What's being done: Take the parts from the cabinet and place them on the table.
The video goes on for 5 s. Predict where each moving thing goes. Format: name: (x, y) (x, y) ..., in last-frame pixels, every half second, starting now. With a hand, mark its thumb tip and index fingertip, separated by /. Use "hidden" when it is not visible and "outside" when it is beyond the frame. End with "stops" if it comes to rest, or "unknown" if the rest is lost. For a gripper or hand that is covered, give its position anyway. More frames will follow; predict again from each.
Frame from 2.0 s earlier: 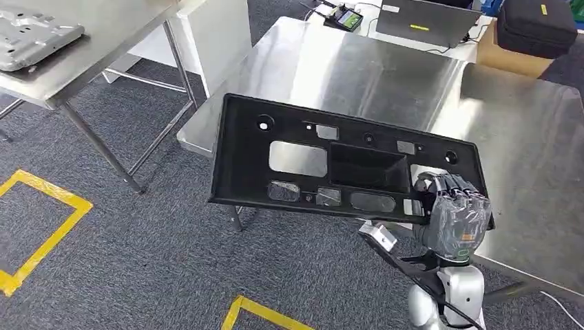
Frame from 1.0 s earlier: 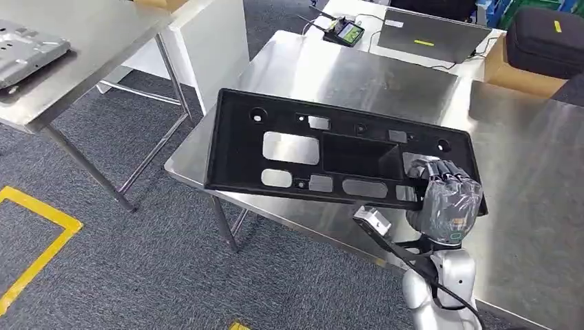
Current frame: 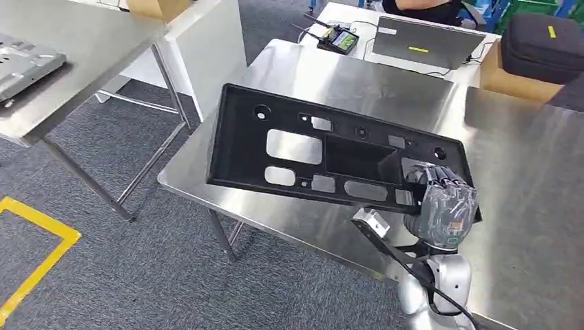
black plastic license plate holder: (346, 157) (357, 152) (367, 148) (377, 147) (385, 161) (370, 164) (360, 162) (363, 162) stops
right robot hand: (411, 186)/(415, 168) (414, 184)/(419, 166) (417, 181)/(424, 164) (417, 180)/(425, 163) (405, 184)/(415, 168) (376, 181)/(390, 160) (351, 186)/(369, 145) (358, 188)/(374, 156) (360, 186)/(384, 149) (356, 200)/(415, 154) (375, 193)/(391, 173)

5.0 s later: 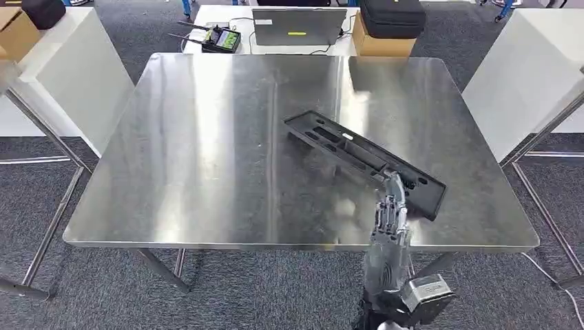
black plastic license plate holder: (365, 162) (349, 148) (350, 129) (348, 110) (344, 92) (349, 74) (345, 59) (337, 41) (331, 32) (333, 18) (326, 12)
right robot hand: (375, 193)/(391, 173) (339, 205)/(349, 185) (332, 211)/(339, 191) (333, 212)/(339, 191) (340, 213)/(345, 193) (351, 221)/(357, 201) (360, 228)/(365, 207) (368, 236)/(373, 215) (382, 244)/(387, 223) (390, 248)/(397, 227) (395, 251)/(402, 229)

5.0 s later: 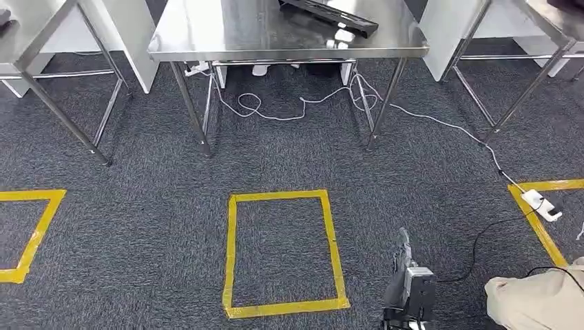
black plastic license plate holder: (326, 12) (320, 7) (320, 4) (324, 4) (303, 2) (245, 3) (189, 4) (117, 18) (51, 29) (16, 54) hidden
right robot hand: (395, 251)/(402, 229) (399, 258)/(406, 236) (405, 263)/(412, 242) (424, 266)/(434, 245) (441, 270)/(455, 251) (430, 269)/(443, 257) outside outside outside outside outside
human hand on the left: outside (579, 145)/(568, 149) (578, 138)/(562, 144) (577, 135)/(560, 142) (542, 120)/(530, 132) (441, 153)/(446, 164) (418, 149)/(421, 155) (360, 134)/(358, 139) (325, 124)/(324, 130) (288, 121)/(286, 127) (246, 123)/(244, 129)
human hand on the right: outside outside outside outside outside (566, 293)/(572, 311) (515, 235)/(517, 249) (461, 199)/(462, 212) (418, 170)/(422, 181) (381, 153)/(384, 164) (340, 144)/(344, 153)

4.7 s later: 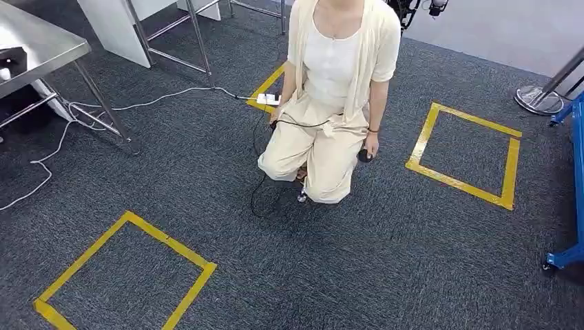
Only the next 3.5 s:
human hand on the left: (273, 120)/(270, 127) (229, 125)/(226, 131) (184, 130)/(182, 136) (141, 145)/(138, 150) (93, 167)/(89, 172) outside outside outside
human hand on the right: (365, 148)/(369, 158) (323, 141)/(327, 150) (280, 134)/(286, 143) (240, 135)/(246, 143) (199, 143)/(206, 151) (154, 163)/(161, 168) (109, 185)/(117, 186) (79, 201)/(87, 201)

